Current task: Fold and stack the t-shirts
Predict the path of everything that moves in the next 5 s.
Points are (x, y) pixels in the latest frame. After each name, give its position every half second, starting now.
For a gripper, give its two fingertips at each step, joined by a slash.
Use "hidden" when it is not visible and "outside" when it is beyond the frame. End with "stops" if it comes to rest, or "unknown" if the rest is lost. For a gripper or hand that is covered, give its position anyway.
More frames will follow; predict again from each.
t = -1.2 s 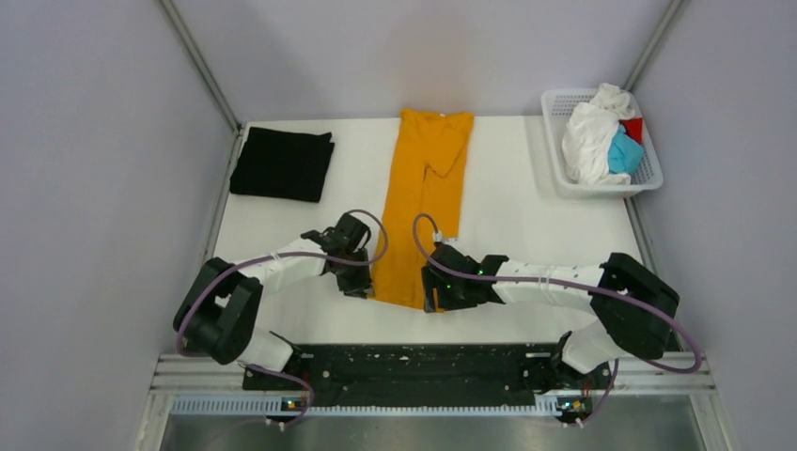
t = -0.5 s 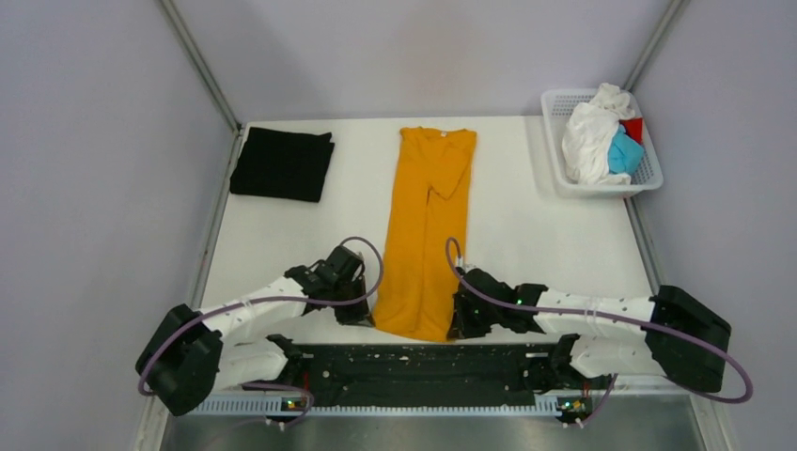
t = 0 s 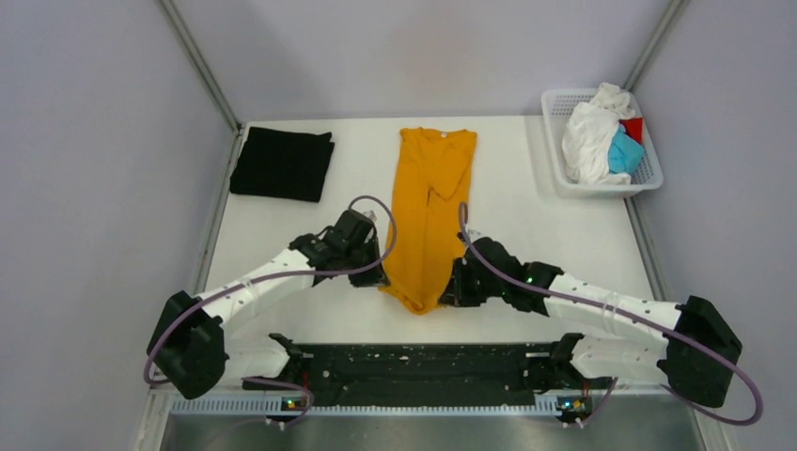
orange t-shirt: (430, 217) (430, 201) (431, 196) (431, 194) (431, 194) (431, 194) (431, 194) (431, 193) (429, 206) (425, 215) (424, 214)
robot's left gripper: (388, 283)/(388, 283) (397, 216)/(397, 216) (396, 197)/(396, 197) (396, 193)/(398, 193) (374, 210)/(403, 201) (374, 244)/(393, 236) (387, 246)/(387, 246) (389, 248)/(389, 248) (387, 256)/(387, 256) (376, 249)/(376, 249) (380, 187)/(380, 187)
robot's right gripper: (441, 300)/(442, 300) (448, 240)/(448, 240) (453, 215)/(453, 215) (457, 205)/(458, 205) (448, 202)/(477, 207) (454, 245)/(481, 251) (453, 247)/(478, 253) (450, 261)/(463, 262) (457, 271)/(458, 271) (460, 258)/(460, 258) (468, 206)/(468, 206)

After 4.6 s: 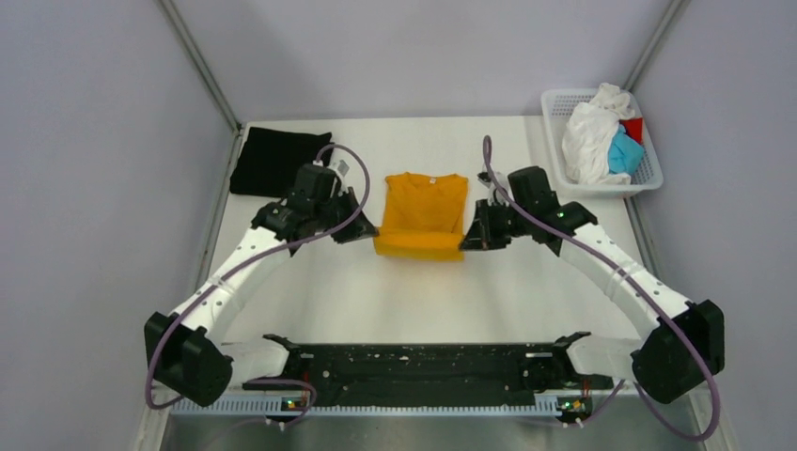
orange t-shirt: (423, 217) (425, 212) (425, 205) (426, 202) (426, 202) (422, 200) (389, 188) (330, 170) (318, 166) (305, 163) (295, 160)
robot's left gripper: (376, 232)/(376, 232) (382, 178)/(382, 178) (386, 167)/(386, 167) (364, 166)/(391, 155) (375, 197)/(399, 187) (399, 194)/(399, 194) (360, 177)/(360, 177) (297, 140)/(297, 140) (278, 126)/(278, 126) (267, 134)/(267, 134) (241, 126)/(274, 127)
robot's right gripper: (462, 246)/(462, 246) (466, 198)/(466, 198) (461, 178)/(461, 178) (442, 165)/(468, 173) (462, 170)/(491, 177) (482, 173)/(515, 179) (497, 179)/(532, 184) (505, 180)/(541, 186) (509, 187)/(545, 193) (509, 188)/(546, 193) (514, 190)/(551, 197)

